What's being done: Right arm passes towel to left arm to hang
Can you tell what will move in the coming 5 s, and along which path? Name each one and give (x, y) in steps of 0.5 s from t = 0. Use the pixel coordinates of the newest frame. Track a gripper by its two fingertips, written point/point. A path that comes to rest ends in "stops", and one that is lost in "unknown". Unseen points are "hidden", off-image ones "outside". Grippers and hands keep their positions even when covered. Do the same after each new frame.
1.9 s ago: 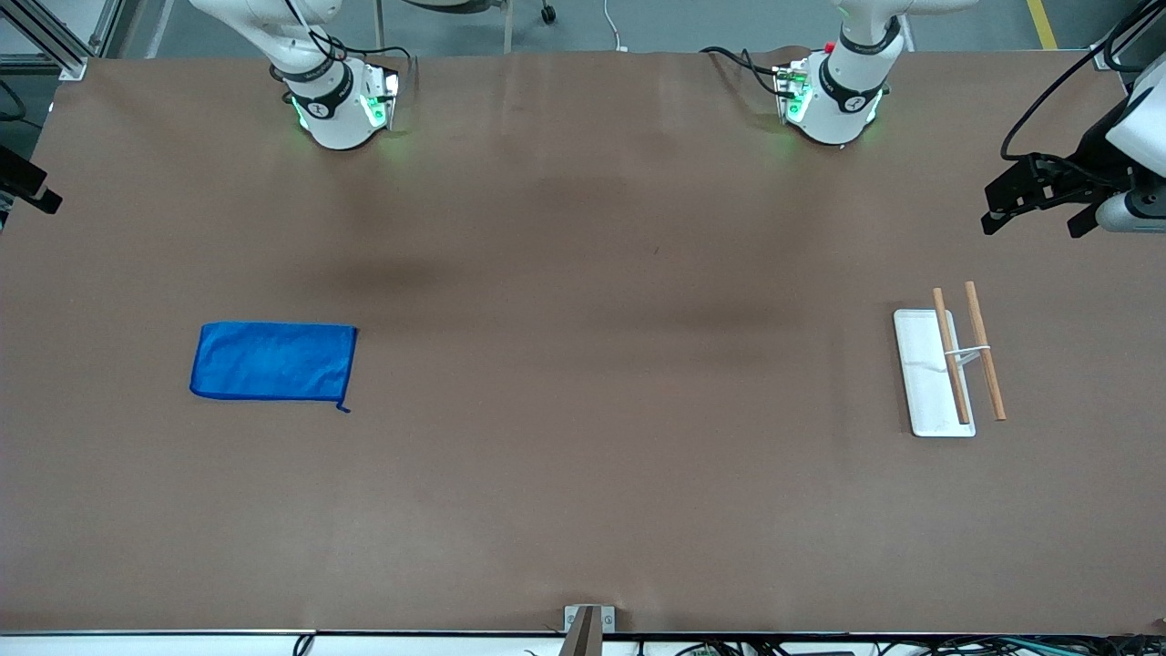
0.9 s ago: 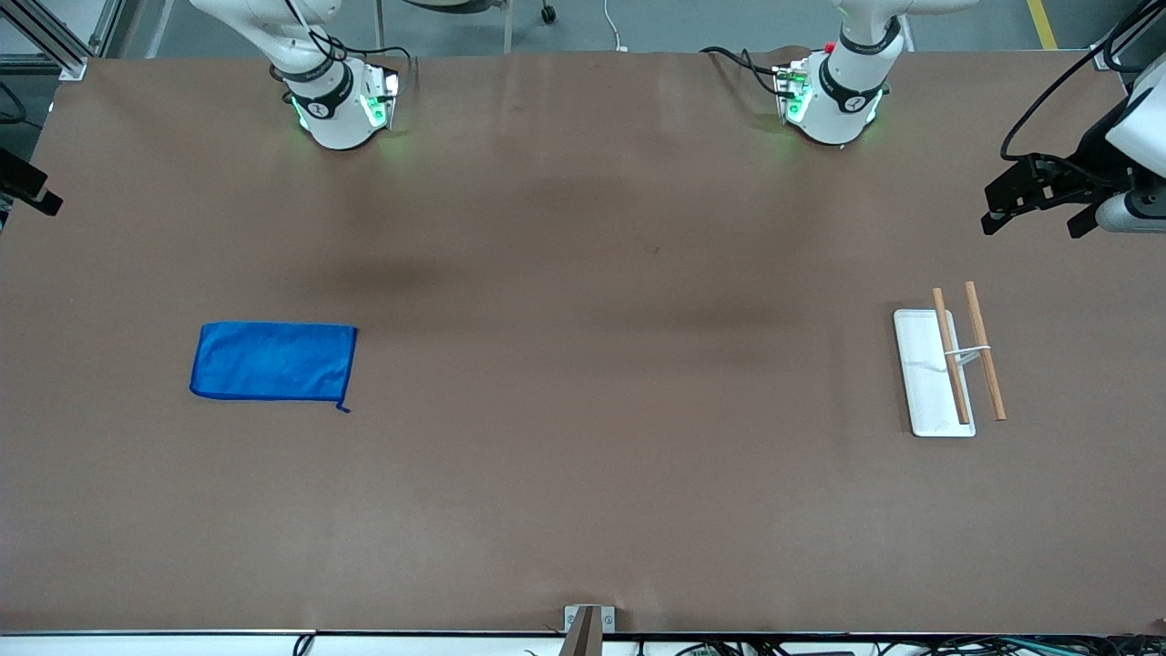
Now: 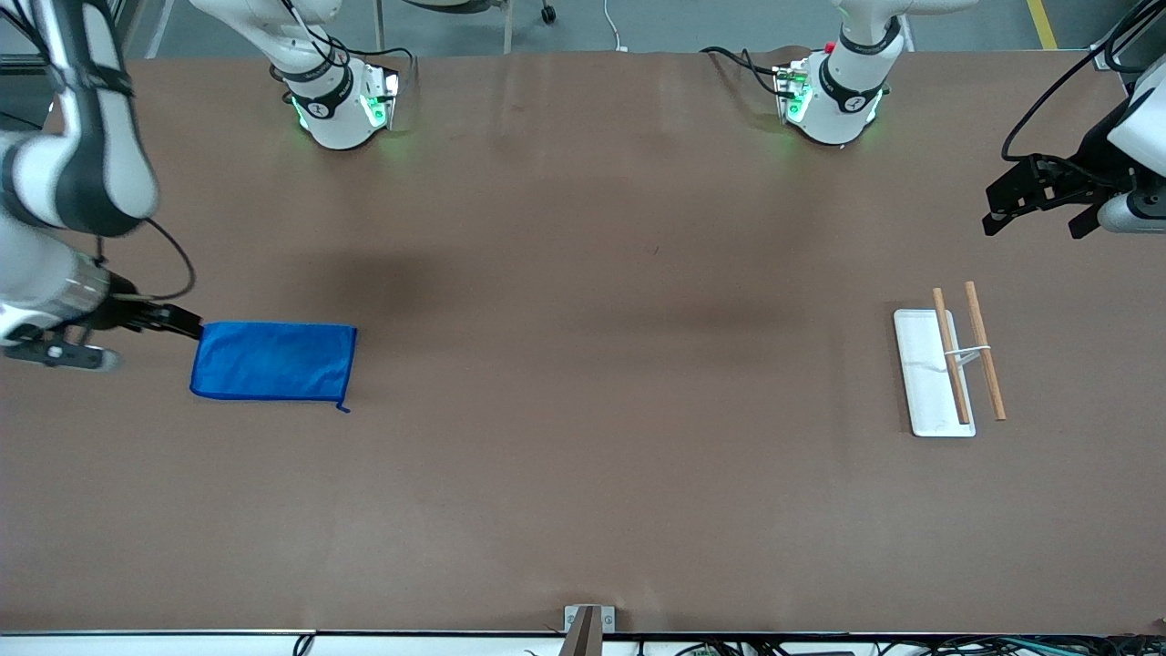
blue towel: (273, 363) (273, 363) (273, 363) (273, 364) (276, 362) (281, 359) (344, 355) (479, 351) (589, 302) (642, 253) (668, 215)
robot's left gripper: (989, 229)/(1067, 232) (987, 232)/(1066, 235) (999, 232)/(1078, 235) (998, 232)/(1078, 235) (995, 231)/(1075, 234) (989, 226)/(1067, 229) (951, 220)/(1020, 229) (881, 195)/(926, 212) (803, 173)/(820, 201) (775, 184)/(773, 206) (766, 212)/(748, 225)
robot's right gripper: (143, 327)/(198, 334) (220, 358)/(267, 359) (235, 359)/(279, 358) (251, 360)/(274, 360) (263, 356)/(265, 356) (234, 347)/(236, 347) (319, 352)/(321, 352) (463, 346)/(464, 346) (577, 298)/(578, 298) (634, 248)/(634, 247) (664, 212)/(664, 211)

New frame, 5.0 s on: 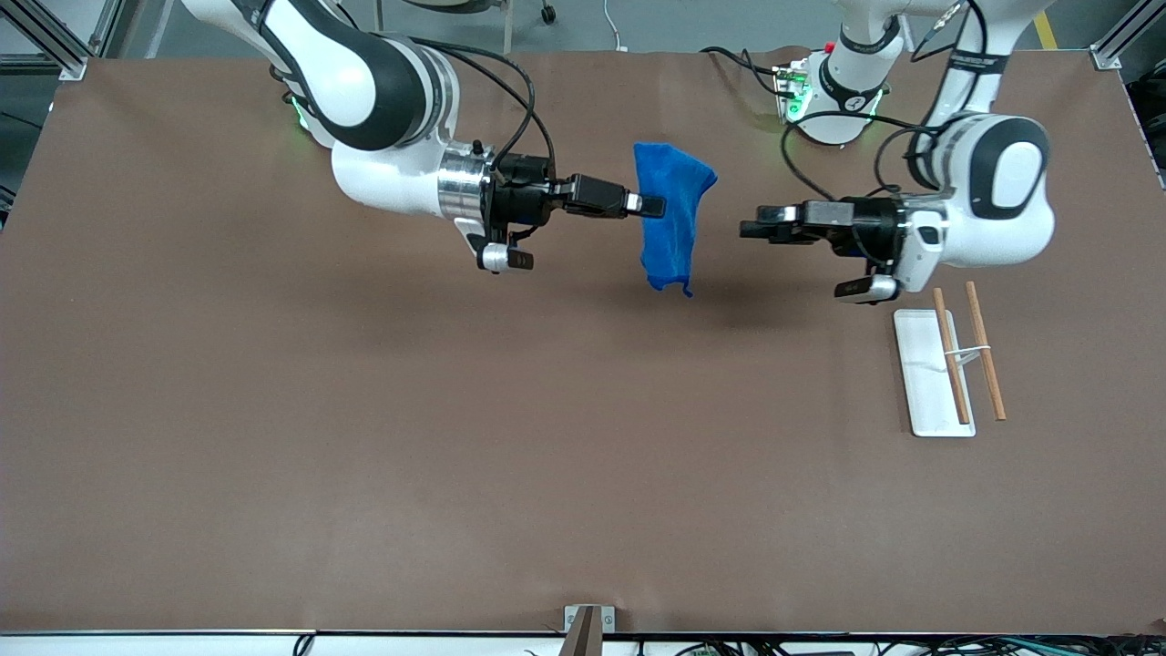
blue towel: (670, 211) (674, 207) (677, 202) (680, 200) (683, 202) (729, 234) (797, 281) (865, 328) (942, 336) (1000, 344) (956, 354)
robot's left gripper: (759, 215)/(742, 227) (718, 230)/(703, 239) (711, 229)/(693, 236) (697, 230)/(691, 232) (695, 230)/(695, 231) (701, 231)/(700, 231) (780, 264)/(780, 264) (909, 302)/(909, 303) (1023, 321)/(1024, 321) (1090, 328)/(1091, 328) (1073, 342)/(1091, 341)
robot's right gripper: (666, 209)/(666, 208) (676, 194)/(676, 193) (677, 194)/(676, 193) (677, 193)/(677, 193) (676, 194)/(676, 193) (654, 232)/(655, 226) (565, 304)/(585, 285) (418, 388)/(452, 370) (233, 402)/(281, 389) (117, 345)/(176, 349) (37, 243)/(103, 261)

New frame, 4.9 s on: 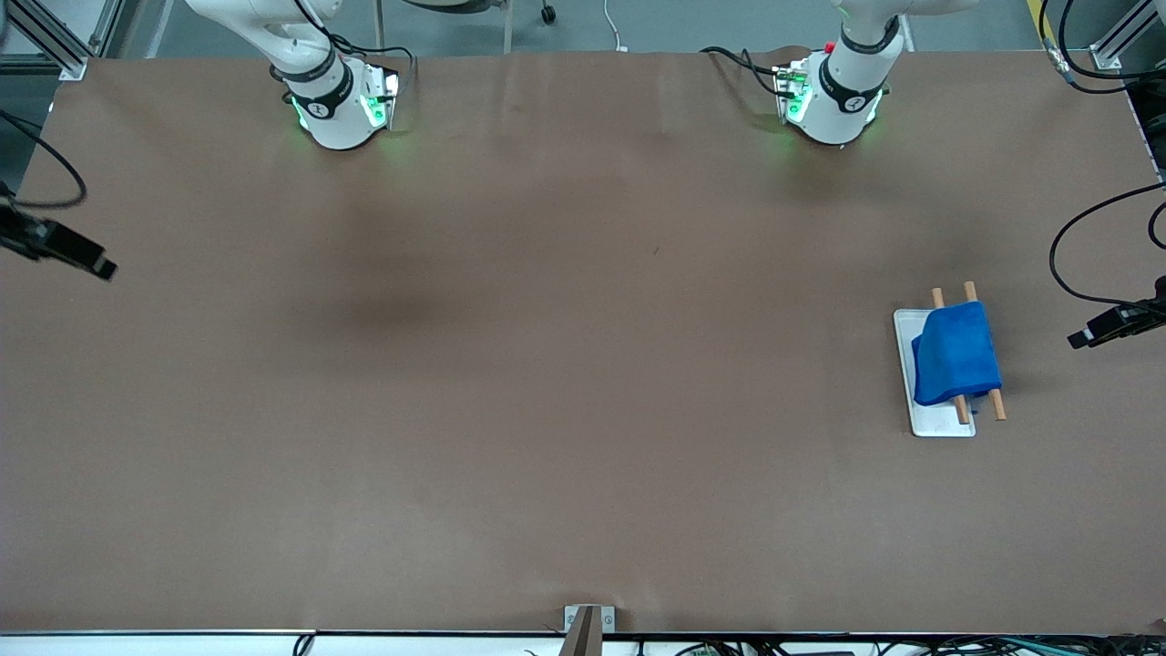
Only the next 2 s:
robot's left gripper: (1073, 343)/(1087, 342) (1079, 338)/(1127, 340) (1031, 313)/(1098, 314) (1036, 252)/(1112, 255) (1037, 241)/(1116, 245)
robot's right gripper: (46, 255)/(111, 272) outside/(56, 212) outside/(52, 236) stops

